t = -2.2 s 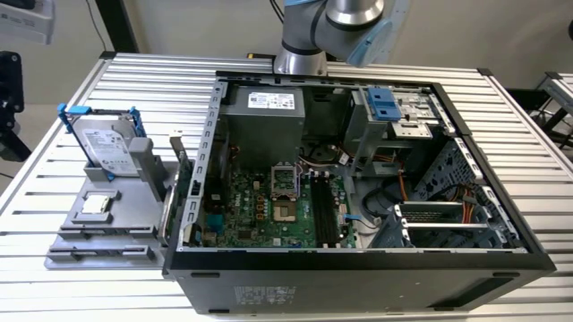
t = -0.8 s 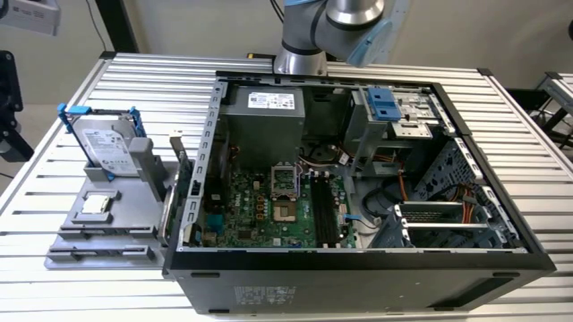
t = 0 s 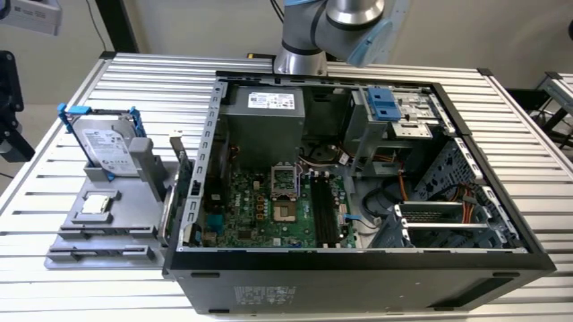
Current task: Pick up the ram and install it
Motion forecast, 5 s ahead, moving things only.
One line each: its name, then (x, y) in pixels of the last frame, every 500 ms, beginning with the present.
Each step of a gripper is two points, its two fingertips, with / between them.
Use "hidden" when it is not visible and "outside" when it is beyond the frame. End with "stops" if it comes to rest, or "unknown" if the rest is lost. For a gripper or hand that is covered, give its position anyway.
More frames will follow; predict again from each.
gripper: (24, 159)/(24, 159) (24, 159)/(24, 159) (24, 159)/(24, 159) (33, 123)/outside (33, 123)/outside (33, 123)/outside (37, 126)/(1, 187) (42, 131)/(7, 192) (46, 136)/(12, 196) (49, 139)/(16, 199) (51, 142)/(19, 202)

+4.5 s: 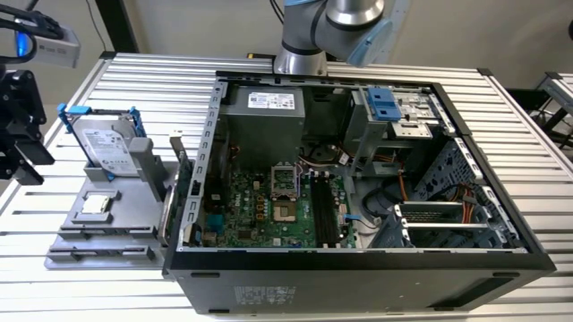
gripper: (49, 139)/(16, 199) (51, 142)/(19, 202) (54, 147)/(23, 206) (58, 152)/(28, 211) (61, 157)/(32, 215) (64, 161)/(36, 220) (67, 166)/(39, 223) (70, 170)/(43, 227) (72, 172)/(46, 229) (75, 177)/(49, 233) (77, 180)/(52, 237)

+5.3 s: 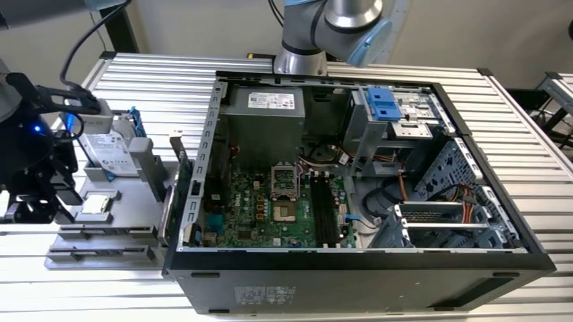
gripper: (78, 183)/(53, 238) (80, 186)/(56, 241) (82, 189)/(59, 244) (85, 193)/(62, 248) (86, 197)/(64, 252) (88, 202)/(65, 256) (88, 208)/(66, 263) (87, 213)/(65, 269) (89, 217)/(66, 273) (92, 220)/(69, 275) (94, 222)/(71, 277)

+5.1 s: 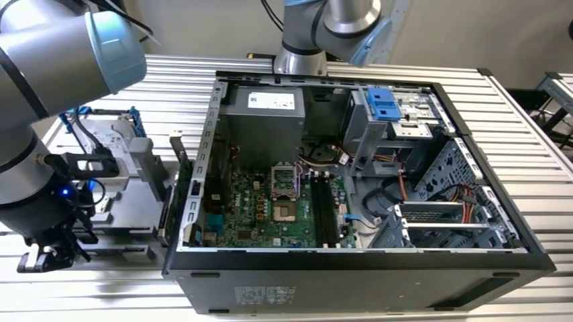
gripper: (95, 223)/(72, 278) (97, 224)/(74, 279) (98, 224)/(74, 279) (98, 224)/(74, 279) (98, 224)/(75, 279) (97, 224)/(75, 279) (90, 253)/(90, 253) stops

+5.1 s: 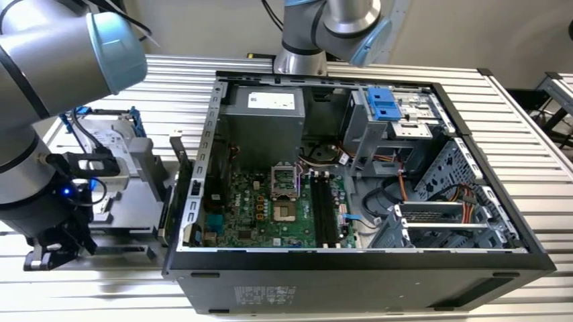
gray RAM stick: (98, 250) (97, 249) (95, 247) (93, 244) (91, 242) (89, 240) (87, 238) (85, 236) (84, 234) stops
gripper: (89, 252)/(89, 252) (87, 250)/(87, 250) (85, 248)/(85, 248) (83, 246)/(83, 246) (81, 245)/(81, 245) (79, 243)/(79, 243) (77, 240)/(77, 240) (74, 238)/(74, 238) (72, 236)/(72, 236) (70, 235)/(70, 235) (69, 233)/(69, 233)

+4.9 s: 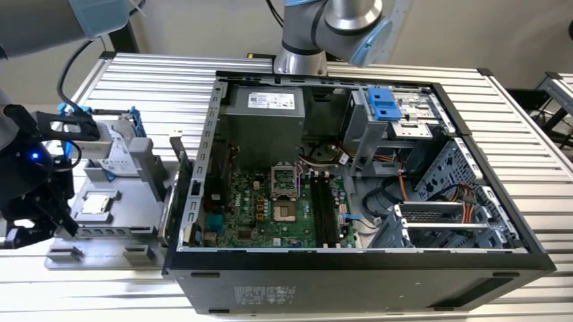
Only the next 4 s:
gray RAM stick: (81, 232) (80, 229) (78, 227) (77, 223) (75, 219) (73, 214) (72, 209) (70, 202) (69, 197)
gripper: (69, 233)/(69, 233) (66, 230)/(66, 230) (63, 227)/(63, 227) (60, 224)/(60, 224) (57, 221)/(57, 221) (55, 216)/(55, 216) (55, 210)/(55, 210) (55, 203)/(55, 203) (53, 196)/(53, 196)

